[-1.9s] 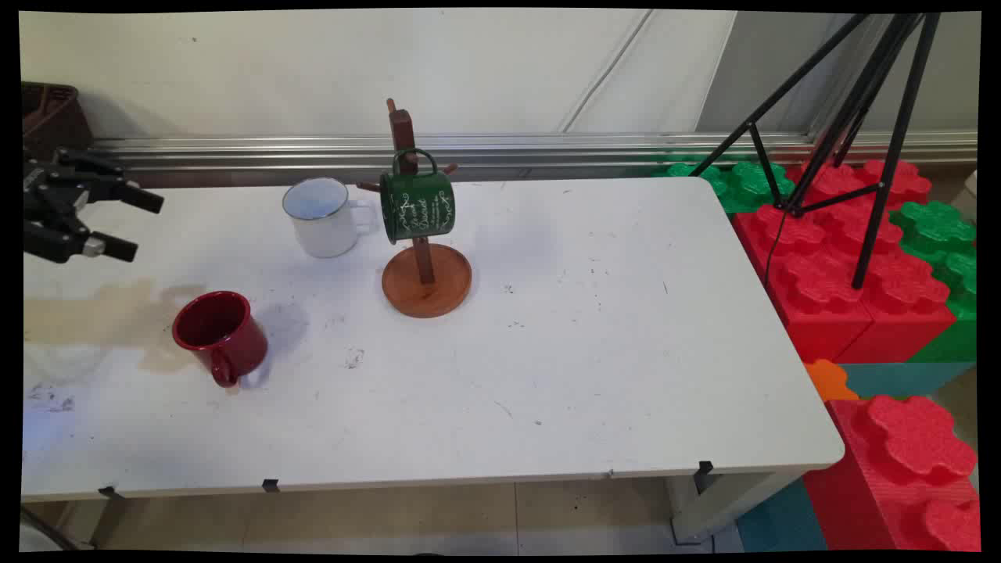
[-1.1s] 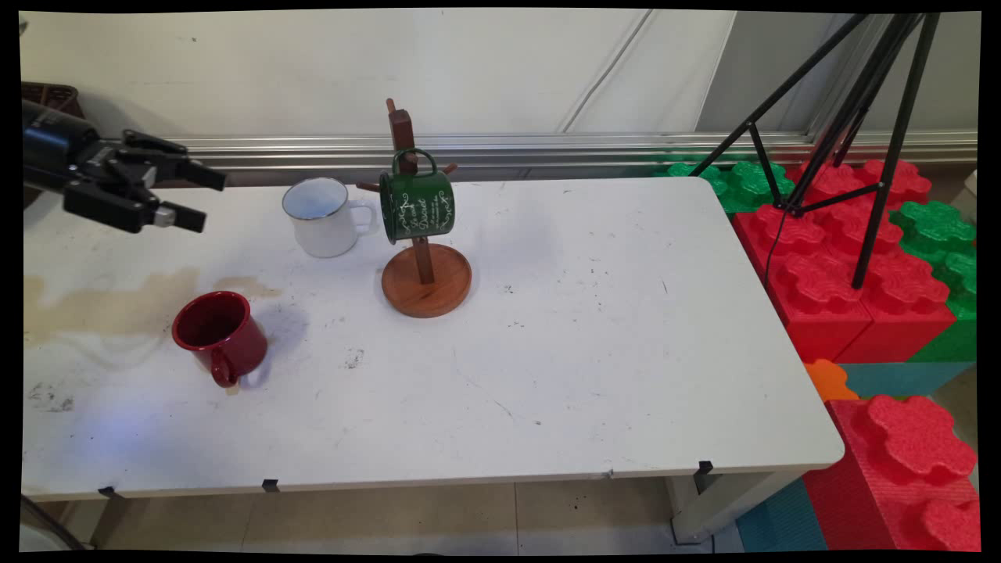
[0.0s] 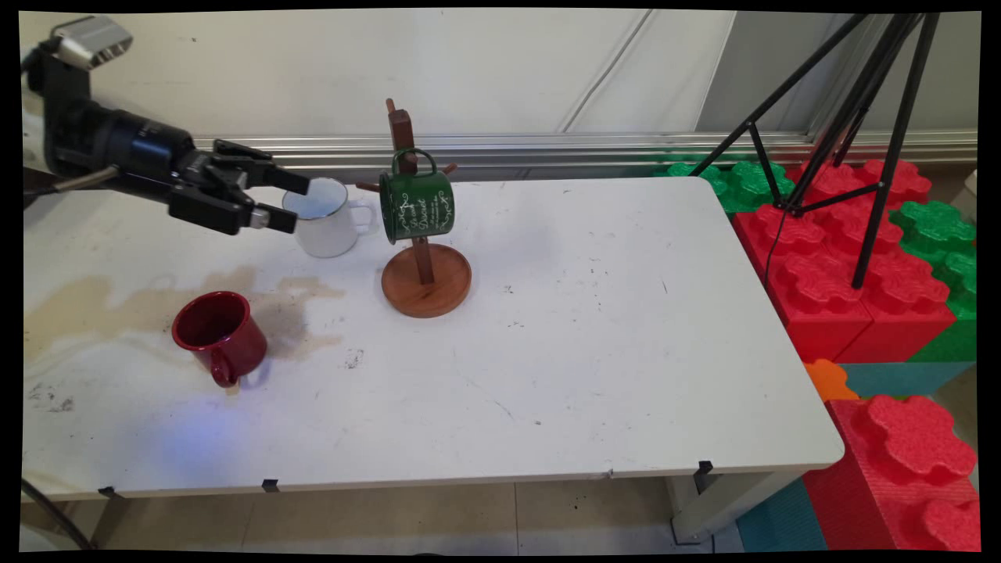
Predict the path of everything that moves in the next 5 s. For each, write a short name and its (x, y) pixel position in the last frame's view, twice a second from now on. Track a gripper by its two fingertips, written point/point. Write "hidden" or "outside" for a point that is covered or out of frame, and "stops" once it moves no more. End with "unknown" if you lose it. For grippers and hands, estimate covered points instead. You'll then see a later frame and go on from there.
black robot gripper: (296, 222)/(308, 186) (331, 234)/(340, 198) (358, 247)/(364, 213) (379, 249)/(382, 216) (396, 242)/(396, 210) (410, 238)/(408, 207) (419, 233)/(416, 211) (424, 226)/(421, 216) (422, 221)/(420, 215) (419, 221)/(417, 215) (413, 226)/(411, 220)

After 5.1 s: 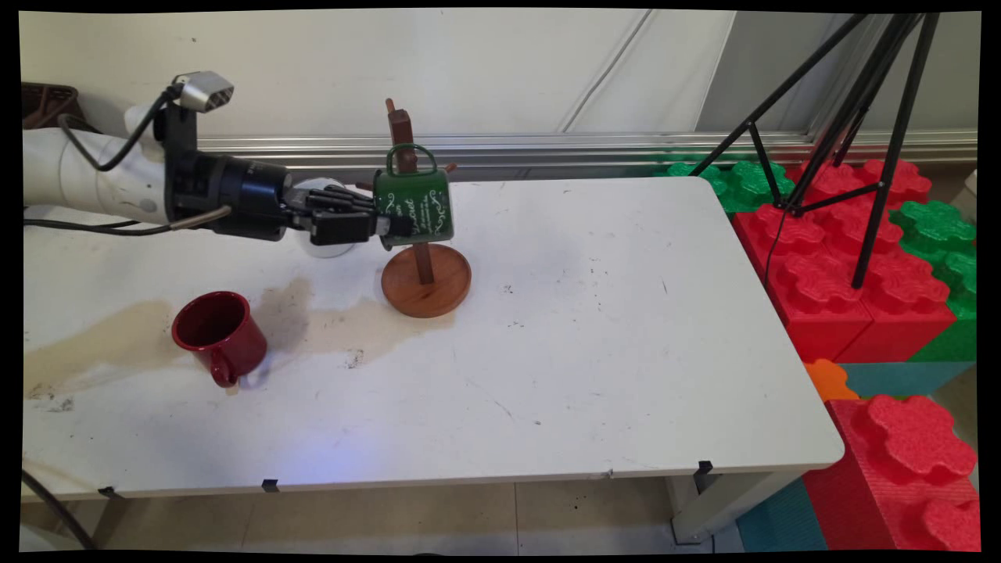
green mug with white lettering: (413, 205) (395, 208) (360, 216) (315, 222) (279, 227) (252, 228) (231, 227) (218, 227) (209, 232) (205, 238) (210, 247)
black robot gripper: (411, 227)/(410, 221) (390, 237)/(390, 229) (352, 247)/(353, 239) (304, 255)/(307, 247) (266, 260)/(270, 252) (237, 261)/(241, 253) (215, 259)/(220, 251) (203, 256)/(207, 249) (192, 259)/(197, 253) (188, 263)/(193, 257) (192, 271)/(197, 264)

